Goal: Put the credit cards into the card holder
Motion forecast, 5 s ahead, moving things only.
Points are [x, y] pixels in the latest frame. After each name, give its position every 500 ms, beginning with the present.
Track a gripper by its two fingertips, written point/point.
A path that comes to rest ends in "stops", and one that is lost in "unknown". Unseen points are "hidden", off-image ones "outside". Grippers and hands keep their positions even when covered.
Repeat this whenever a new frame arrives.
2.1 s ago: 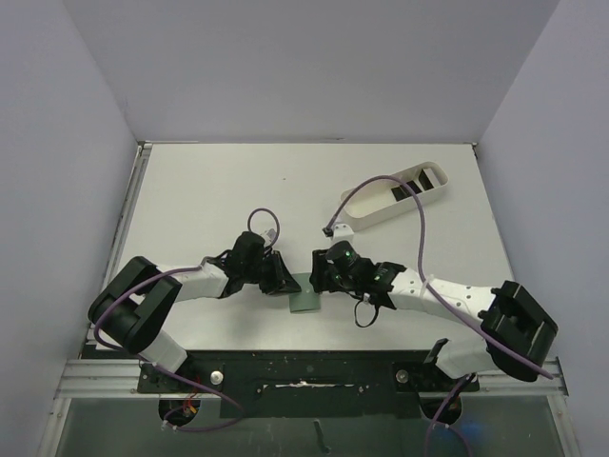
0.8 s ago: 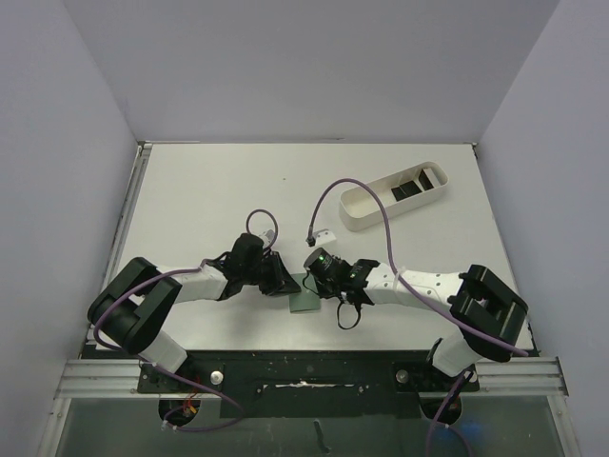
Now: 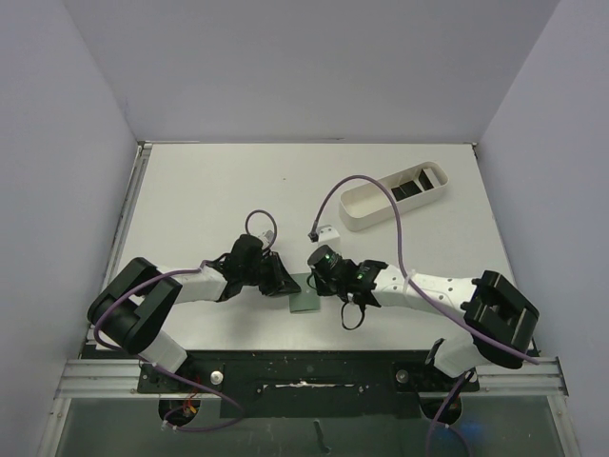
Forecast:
robot's right gripper: [318, 281]/[318, 281] [313, 285]/[313, 285] [311, 284]/[318, 282] [311, 288]/[317, 286] [315, 285]/[315, 285] [312, 286]/[312, 286] [313, 285]/[313, 285] [313, 285]/[313, 285] [313, 286]/[313, 286] [311, 289]/[311, 289] [310, 292]/[310, 292]

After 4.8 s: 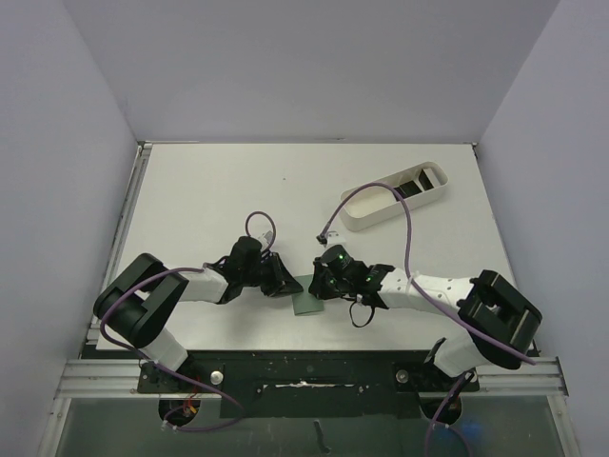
robot's left gripper: [301, 289]/[302, 288] [301, 289]/[302, 288] [301, 289]/[302, 288] [301, 289]/[302, 289] [301, 289]/[302, 289] [301, 289]/[302, 289] [301, 289]/[302, 289] [301, 289]/[302, 289] [301, 289]/[301, 289] [301, 289]/[301, 289] [279, 268]/[287, 264]

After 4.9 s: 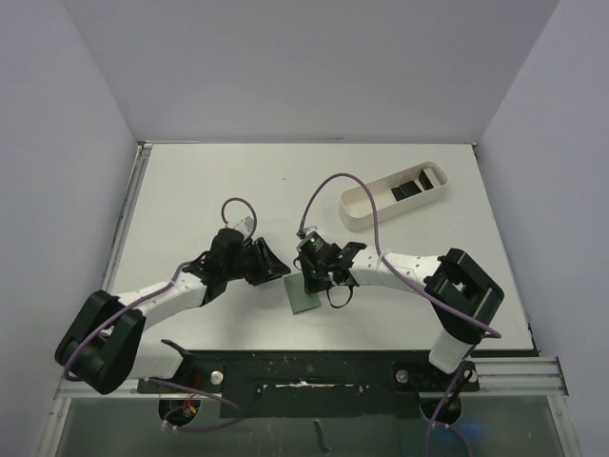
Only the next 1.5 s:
robot's left gripper: [283, 273]/[289, 270] [250, 238]/[268, 235] [244, 241]/[261, 240] [245, 258]/[262, 255]
robot's right gripper: [306, 289]/[307, 289] [299, 257]/[330, 251] [335, 244]/[367, 245] [342, 252]/[372, 256]

